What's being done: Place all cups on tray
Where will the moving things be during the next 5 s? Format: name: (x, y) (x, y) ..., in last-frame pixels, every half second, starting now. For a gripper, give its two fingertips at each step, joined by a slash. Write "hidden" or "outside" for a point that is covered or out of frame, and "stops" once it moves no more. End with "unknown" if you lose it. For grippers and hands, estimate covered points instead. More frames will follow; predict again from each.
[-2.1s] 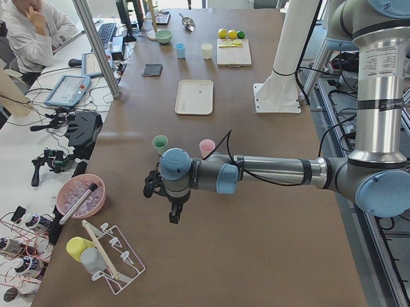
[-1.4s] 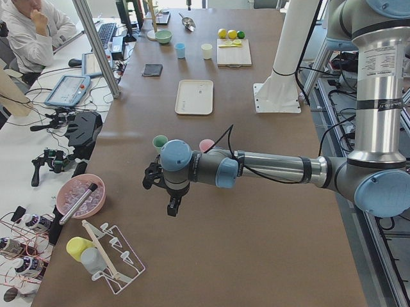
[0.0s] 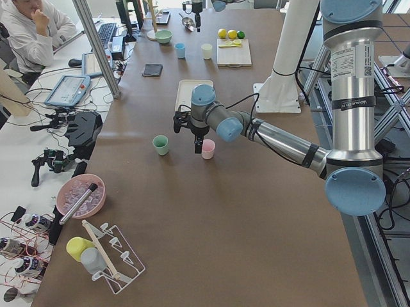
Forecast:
pink cup: (207, 149) (207, 149) (207, 149) (207, 149) (207, 149) (207, 149) (205, 137) (202, 118) (204, 103) stops
cream cup: (207, 51) (207, 51) (207, 51) (204, 57) (201, 64) (201, 73) hidden hidden hidden hidden hidden
robot's left gripper: (197, 153)/(198, 136) (202, 150)/(203, 134) (203, 151)/(204, 134) (208, 156)/(209, 142) (208, 157)/(209, 145) (207, 156)/(208, 147) (208, 147)/(208, 146) (202, 124)/(202, 124) (204, 104)/(204, 104) (204, 103)/(204, 102) (203, 105)/(203, 100)
robot's right gripper: (199, 34)/(198, 30) (205, 44)/(203, 39) (206, 50)/(204, 46) (204, 51)/(204, 51) (201, 61)/(200, 61) (200, 72)/(200, 72) (203, 76)/(203, 76) (202, 78)/(202, 77) (195, 70)/(195, 66) (188, 54)/(189, 49) (182, 45)/(183, 40)

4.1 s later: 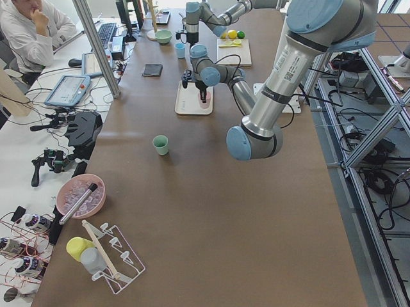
green cup: (161, 145) (161, 145) (161, 145) (161, 145) (161, 145) (161, 145) (161, 145) (163, 135) (167, 123) (176, 107) (182, 101)
blue cup: (180, 51) (180, 51) (180, 51) (180, 52) (180, 53) (181, 59) (184, 72) (187, 77) (189, 79) hidden hidden
robot's left gripper: (204, 103)/(204, 103) (203, 103)/(203, 103) (202, 105)/(202, 98) (194, 107)/(194, 96) (179, 121)/(181, 109) (163, 147)/(168, 134) (157, 153)/(162, 140) (160, 153)/(162, 147) (163, 133)/(163, 133) (175, 109)/(175, 109) (185, 104)/(185, 104)
robot's right gripper: (193, 67)/(194, 63) (187, 51)/(187, 46) (181, 45)/(182, 40) (183, 48)/(184, 44) (183, 49)/(184, 48) (180, 57)/(180, 57) (186, 71)/(186, 71) (192, 77)/(192, 77) (191, 78)/(192, 76) (186, 70)/(188, 65) (185, 65)/(187, 60)

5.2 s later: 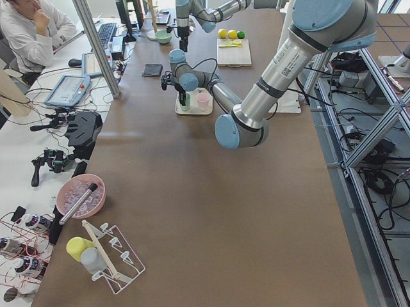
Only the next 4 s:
robot's left gripper: (184, 106)/(184, 100) (171, 122)/(175, 109) (157, 163)/(165, 148) (162, 204)/(173, 185) (166, 208)/(175, 188) (169, 206)/(177, 186) (169, 207)/(177, 187) (168, 210)/(176, 190) (168, 213)/(176, 192)
robot's right gripper: (184, 59)/(186, 55) (183, 44)/(185, 39) (186, 31)/(186, 26) (190, 23)/(190, 17) (192, 22)/(191, 16) stops

